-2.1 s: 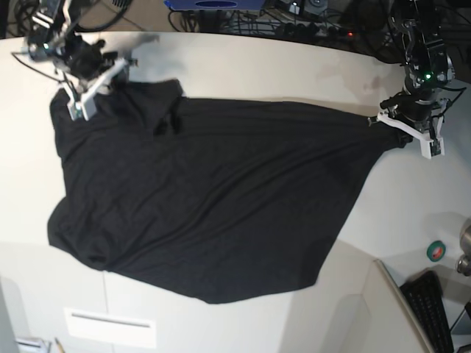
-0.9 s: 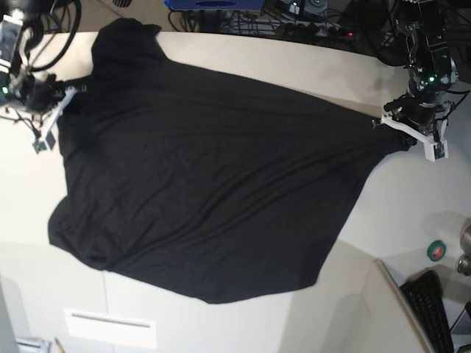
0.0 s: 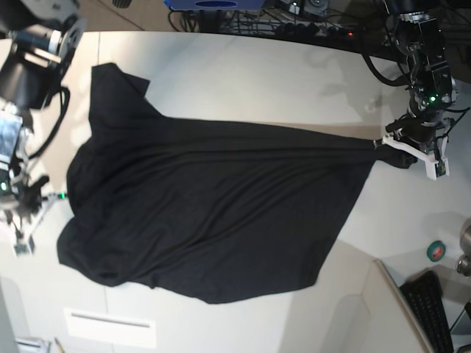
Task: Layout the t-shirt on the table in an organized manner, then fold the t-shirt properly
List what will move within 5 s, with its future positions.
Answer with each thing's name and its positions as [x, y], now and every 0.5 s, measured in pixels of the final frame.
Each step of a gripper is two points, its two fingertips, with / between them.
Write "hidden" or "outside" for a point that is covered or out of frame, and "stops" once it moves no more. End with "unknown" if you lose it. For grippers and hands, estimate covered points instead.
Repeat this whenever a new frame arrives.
black t-shirt: [206, 200] [206, 200] [207, 201] [207, 202] [208, 202] [211, 202] [219, 206] [224, 199] [222, 196] [222, 196] [216, 192]
robot's left gripper: [406, 163]/[404, 163] [406, 165]/[404, 165] [406, 163]/[405, 164] [406, 164]/[404, 165] [407, 167]/[405, 167] [415, 194]/[413, 195] [428, 214]/[426, 215] [436, 187]/[434, 187] [432, 181]/[431, 181] [432, 179]/[430, 180] [432, 176]/[431, 177]
robot's right gripper: [40, 223]/[40, 223] [83, 93]/[56, 101] [111, 77]/[98, 82] [76, 126]/[75, 127] [114, 87]/[113, 88] [98, 114]/[97, 114] [137, 109]/[136, 110] [188, 84]/[173, 100] [124, 111]/[124, 111] [136, 114]/[136, 114] [129, 116]/[129, 116]

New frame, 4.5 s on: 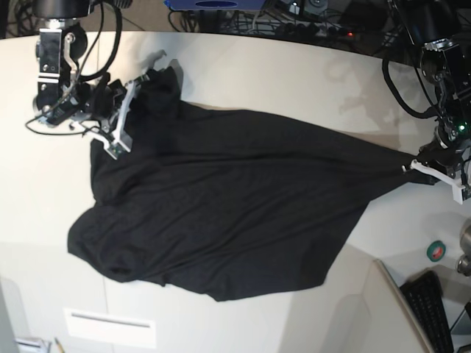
black t-shirt: [222, 196] [216, 192] [210, 188] [206, 184] [206, 184] [207, 183] [203, 189] [185, 219] [183, 265] [174, 266] [166, 235]
robot's left gripper: [432, 179]/[430, 180] [432, 176]/[431, 177] [406, 168]/[405, 168] [406, 163]/[405, 164] [406, 166]/[405, 166] [406, 164]/[404, 165] [405, 154]/[403, 155] [352, 237]/[350, 237] outside outside [356, 206]/[355, 206]
robot's right gripper: [136, 114]/[136, 114] [129, 116]/[129, 116] [62, 126]/[62, 126] [36, 130]/[20, 130] [57, 121]/[40, 114] [82, 120]/[71, 116] [70, 102]/[70, 102] [14, 193]/[13, 193] outside outside [36, 148]/[35, 148]

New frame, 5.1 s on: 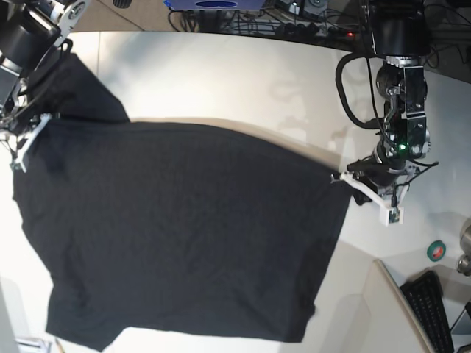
black t-shirt: [166, 220] [166, 207] [171, 197] [171, 197] [171, 196] [171, 196] [171, 196] [171, 196] [171, 196] [175, 191] [183, 183]
robot's left gripper: [360, 200]/[358, 200] [364, 151]/[362, 151] [374, 142]/[372, 142] [379, 141]/[362, 142] [404, 118]/[381, 130] [376, 113]/[358, 126] [354, 123]/[354, 123] [356, 123]/[356, 123] [356, 123]/[356, 123] [360, 121]/[359, 121] [374, 110]/[373, 111]
robot's right gripper: [36, 135]/[35, 135] [29, 115]/[29, 115] [37, 117]/[28, 117] [30, 121]/[5, 122] [5, 105]/outside [11, 99]/outside [17, 88]/outside [36, 87]/[14, 82] [32, 89]/[11, 85] [34, 89]/[30, 88] [39, 63]/[39, 63]

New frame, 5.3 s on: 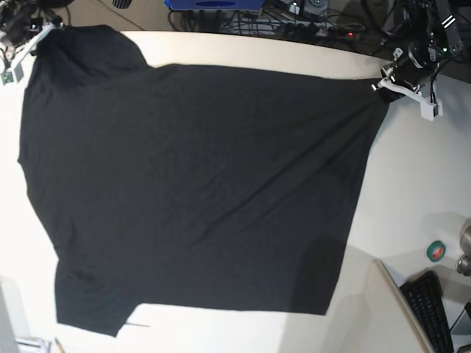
black t-shirt: [188, 178] [197, 171] [197, 202] [198, 208] [199, 214] [200, 220] stops
robot's left gripper: [383, 100]/[383, 101] [400, 112]/[399, 112] [394, 149]/[394, 149] [396, 163]/[395, 163] [389, 174]/[388, 174] [386, 201]/[386, 201] [384, 201]/[384, 201] [392, 214]/[367, 228] [385, 140]/[367, 159] [381, 159]/[365, 180] [372, 162]/[369, 167]
robot's right gripper: [39, 56]/[39, 56] [31, 82]/[30, 82] [20, 141]/[19, 141] [29, 174]/[28, 174] [43, 202]/[43, 202] [45, 224]/[45, 224] [52, 224]/[52, 224] [44, 225]/[24, 221] [40, 148]/[20, 140] [51, 154]/[40, 139] [43, 168]/[36, 151]

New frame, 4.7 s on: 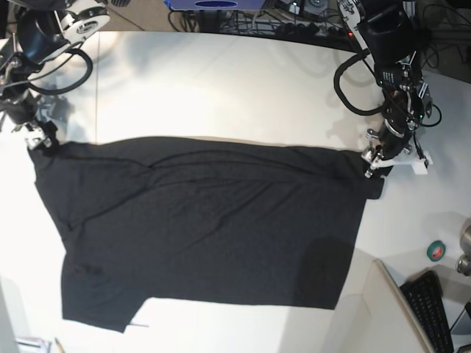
black t-shirt: [200, 223] [201, 222] [193, 237] [185, 249] [187, 256] [194, 229] [202, 176] [201, 181] [202, 149] stops
robot's left gripper: [377, 161]/[367, 175] [370, 162]/[370, 164] [380, 197]/[379, 198] [400, 254]/[400, 255] [399, 226]/[398, 228] [410, 266]/[409, 267] [408, 158]/[407, 159] [408, 141]/[407, 142] [402, 113]/[401, 114] [400, 100]/[399, 101] [442, 89]/[429, 104]
robot's right gripper: [47, 158]/[38, 143] [42, 162]/[39, 154] [13, 184]/[13, 183] outside outside outside [31, 118]/[30, 117] [33, 90]/[32, 90] [35, 79]/[35, 78] [36, 75]/[35, 74] [30, 77]/[15, 66]

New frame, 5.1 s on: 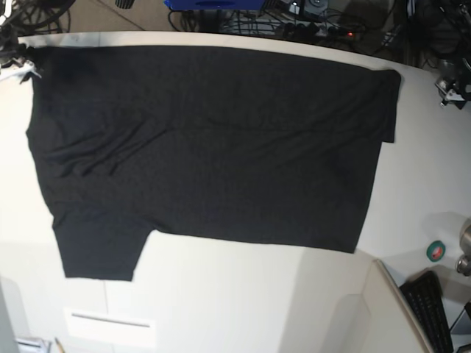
robot's left gripper: [455, 87]/[443, 103] [406, 146]/[406, 146] [411, 134]/[411, 134] [411, 134]/[411, 134] [411, 136]/[411, 136] [416, 137]/[416, 137] [421, 125]/[410, 136] [427, 124]/[417, 136] [435, 132]/[425, 144] [405, 184]/[393, 194] [383, 195]/[370, 202]
robot's right gripper: [24, 83]/[9, 71] [27, 186]/[13, 176] [44, 194]/[31, 185] [41, 193]/[41, 193] [55, 160]/[55, 160] [61, 191]/[42, 184] [45, 207]/[33, 193] [61, 214]/[47, 203] [48, 216]/[47, 216] [40, 245]/[40, 245] [40, 243]/[39, 243]

